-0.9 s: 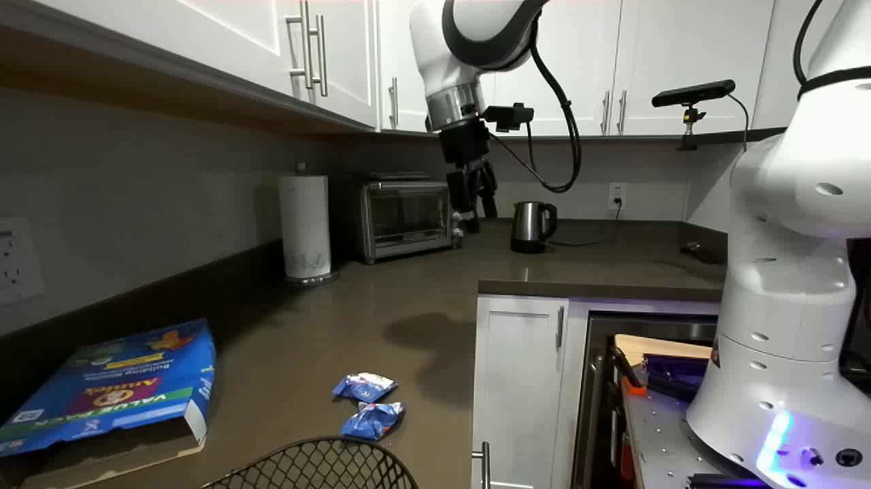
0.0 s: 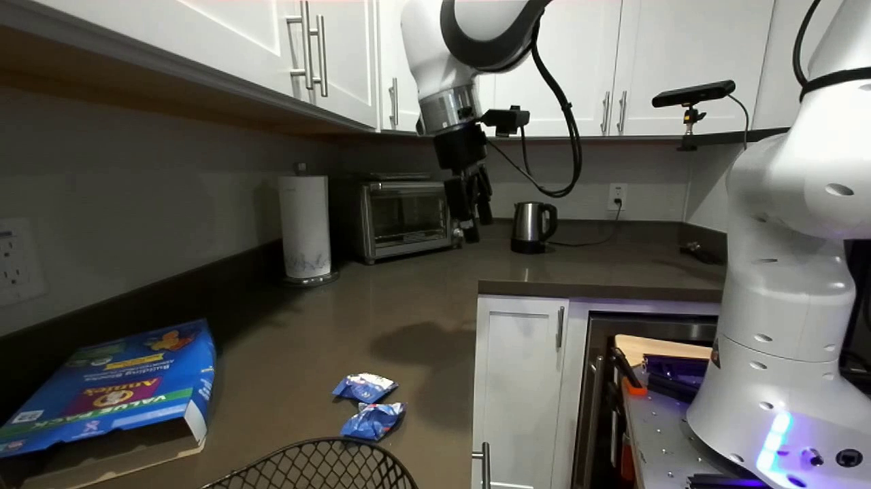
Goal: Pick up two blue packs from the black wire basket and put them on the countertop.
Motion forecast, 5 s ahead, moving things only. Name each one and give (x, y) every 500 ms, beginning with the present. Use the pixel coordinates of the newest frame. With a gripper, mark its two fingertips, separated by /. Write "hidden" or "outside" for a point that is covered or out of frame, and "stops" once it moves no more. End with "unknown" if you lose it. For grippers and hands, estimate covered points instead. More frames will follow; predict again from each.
black wire basket: (318, 470) (318, 470) (318, 470) (318, 470) (318, 470) (318, 470) (318, 470) (327, 469) (336, 467) stops
black robot gripper: (472, 240)/(486, 223) (469, 292)/(460, 264) (401, 312)/(399, 277) (391, 364)/(380, 317) (389, 474)/(361, 390) outside outside outside outside outside outside

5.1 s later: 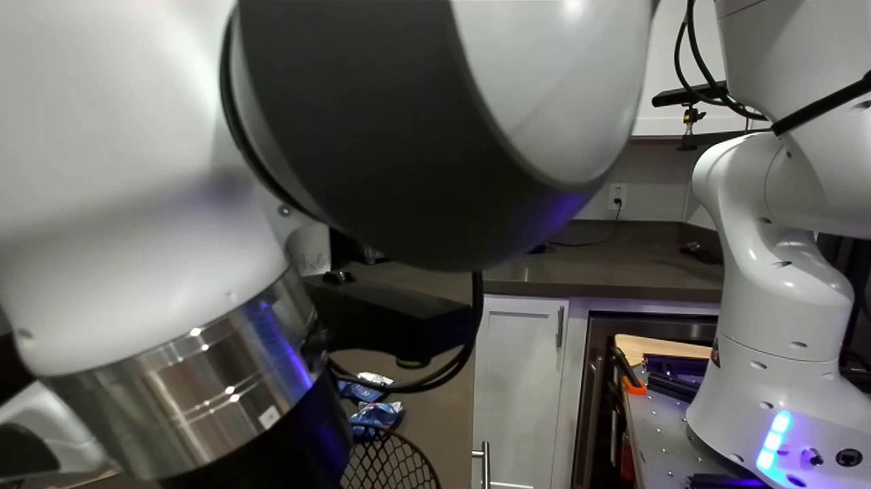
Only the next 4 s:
blue snack pack: hidden hidden (263, 319) (294, 315) (331, 309) (365, 305) (372, 325) (384, 365) (384, 365)
blue snack pack: hidden hidden (314, 273) (340, 278) (371, 283) (399, 289) (408, 311) (445, 362) (450, 363)
black robot gripper: outside outside (295, 304)/(294, 292) (323, 303)/(323, 293) (355, 302)/(356, 294) (385, 303)/(387, 296) (388, 318)/(390, 308) (394, 334)/(397, 305) (401, 329)/(403, 299)

